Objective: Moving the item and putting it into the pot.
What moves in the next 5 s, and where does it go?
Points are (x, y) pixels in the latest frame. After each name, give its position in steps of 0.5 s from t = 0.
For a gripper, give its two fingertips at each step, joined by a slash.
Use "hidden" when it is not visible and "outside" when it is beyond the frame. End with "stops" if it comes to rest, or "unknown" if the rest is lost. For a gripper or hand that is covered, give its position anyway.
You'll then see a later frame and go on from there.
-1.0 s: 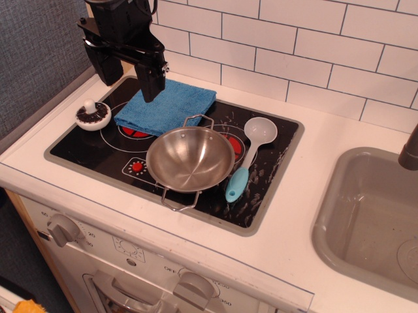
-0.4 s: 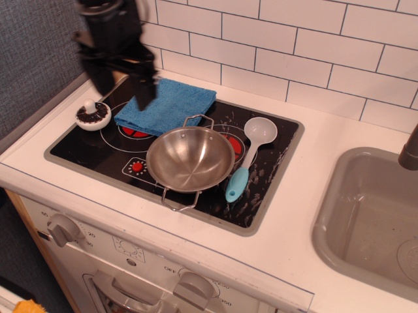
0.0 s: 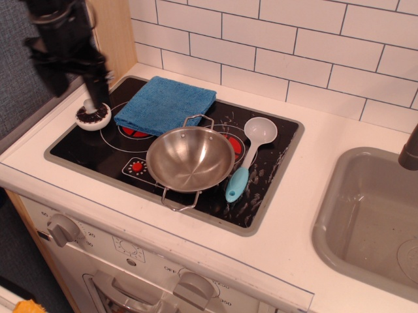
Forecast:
white and brown toy mushroom: (93, 115) (91, 116) (84, 120) (93, 124) (88, 122) (90, 121) (91, 121) (97, 116) (120, 89) (178, 105) (182, 154)
black robot gripper: (59, 95)/(100, 108) (63, 109)/(99, 119) (97, 117)/(110, 123) (91, 104)/(104, 108) (67, 91)/(93, 98) (66, 103)/(101, 114) (78, 117)/(93, 121) (86, 112)/(97, 115) (106, 81)/(116, 85) (164, 93)/(176, 98) (167, 125)/(183, 133)

